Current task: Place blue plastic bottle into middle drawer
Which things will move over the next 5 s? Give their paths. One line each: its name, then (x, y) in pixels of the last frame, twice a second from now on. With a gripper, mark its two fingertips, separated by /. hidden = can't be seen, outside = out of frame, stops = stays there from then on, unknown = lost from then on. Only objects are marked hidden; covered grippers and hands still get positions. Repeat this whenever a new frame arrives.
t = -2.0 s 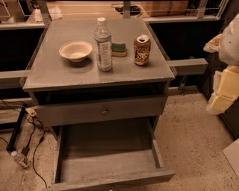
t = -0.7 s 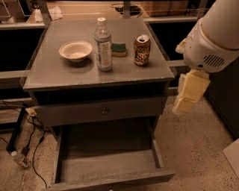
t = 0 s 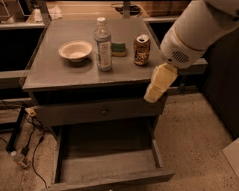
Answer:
robot gripper with yellow fingers: (148, 100)/(162, 48) (134, 90)/(149, 43) (131, 86)/(146, 40) (120, 86)/(138, 44) (110, 80)/(130, 41) (106, 74)/(126, 38) (104, 72)/(122, 37) (103, 71)/(121, 38) (103, 71)/(119, 39) (102, 70)/(118, 38) (99, 66)/(116, 35)

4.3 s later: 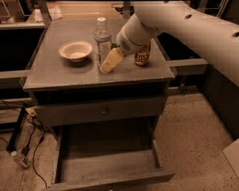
robot gripper with yellow fingers: (103, 72)/(119, 39) (100, 68)/(117, 36) (97, 64)/(114, 34) (96, 61)/(113, 32) (99, 60)/(115, 32) (98, 61)/(115, 33) (98, 61)/(117, 33) (96, 61)/(115, 33) (93, 63)/(112, 35) (92, 63)/(110, 36) (94, 60)/(106, 40)

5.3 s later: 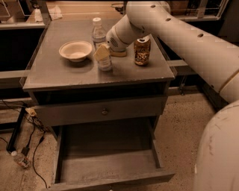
clear plastic bottle with blue label: (102, 46) (104, 45) (106, 44) (107, 43) (109, 44) (115, 52) (121, 60) (126, 72) (127, 83) (128, 91) (128, 98)
robot gripper with yellow fingers: (96, 58)/(103, 43) (97, 58)/(105, 43) (99, 58)/(107, 42) (101, 58)/(109, 43) (101, 60)/(109, 44) (106, 68)/(115, 52) (111, 75)/(120, 60) (115, 86)/(125, 71) (116, 96)/(127, 82) (116, 103)/(128, 90) (116, 107)/(128, 96)

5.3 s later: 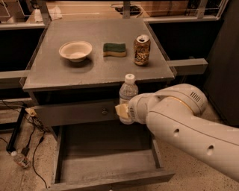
clear plastic bottle with blue label: (128, 100) (130, 105) (131, 106) (123, 112) (121, 115) (118, 120) (113, 129) (112, 130) (112, 132) (111, 133) (111, 135)
robot gripper with yellow fingers: (116, 109)/(129, 98) (118, 112)/(132, 103) (118, 113)/(133, 104) (111, 118)/(128, 111) (108, 120)/(125, 114) (106, 126)/(124, 118) (103, 134)/(122, 123) (103, 135)/(121, 124) (103, 137)/(121, 125) (102, 138)/(119, 127) (102, 140)/(119, 129)

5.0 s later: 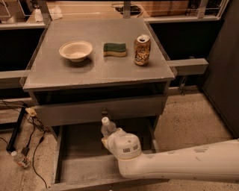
clear plastic bottle with blue label: (111, 135) (111, 137) (111, 139) (112, 143) (115, 150) (116, 155) (116, 157) (116, 156) (114, 154) (111, 152) (109, 149)
robot gripper with yellow fingers: (102, 140)/(119, 129) (102, 142)/(118, 131) (103, 144)/(119, 134) (104, 148)/(121, 138) (106, 155)/(123, 145) (108, 160)/(124, 150) (108, 162)/(124, 153) (107, 161)/(123, 152) (105, 158)/(121, 149) (102, 156)/(119, 147) (100, 153)/(116, 144)

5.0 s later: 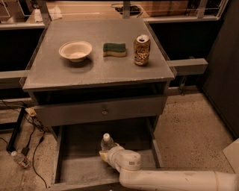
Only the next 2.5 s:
robot gripper with yellow fingers: (100, 153)/(116, 144) (100, 153)/(116, 145) (101, 153)/(117, 146) (101, 153)/(117, 146) (99, 156)/(121, 146) (96, 160)/(126, 145)

